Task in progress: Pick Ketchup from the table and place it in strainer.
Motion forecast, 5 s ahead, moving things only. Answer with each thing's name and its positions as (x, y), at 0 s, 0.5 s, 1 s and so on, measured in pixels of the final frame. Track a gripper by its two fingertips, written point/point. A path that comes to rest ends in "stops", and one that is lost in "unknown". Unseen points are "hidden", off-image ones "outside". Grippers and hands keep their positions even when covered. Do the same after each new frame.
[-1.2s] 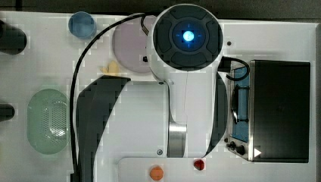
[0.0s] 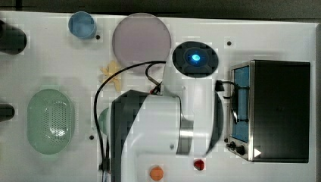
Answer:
red ketchup bottle: (156, 114) (156, 114) hidden hidden hidden hidden hidden (94, 100) (56, 113) (47, 118) (52, 120)
gripper: (186, 122)/(161, 106) (180, 113)/(155, 109) (175, 102)/(152, 103) (171, 110)/(151, 112) (168, 112)/(151, 114) (168, 106)/(153, 108) (163, 101)/(143, 103) (106, 98)/(85, 101) (57, 117)/(38, 118) (60, 121)/(38, 119) (65, 122)/(41, 117)

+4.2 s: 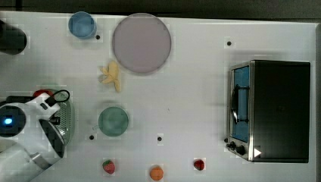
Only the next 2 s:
red ketchup bottle: (44, 117) (49, 119) (54, 121) stops
gripper: (54, 120)/(34, 119) (64, 121)/(41, 117) (61, 123)/(34, 116) (59, 117)/(21, 102) (143, 100)/(117, 74)

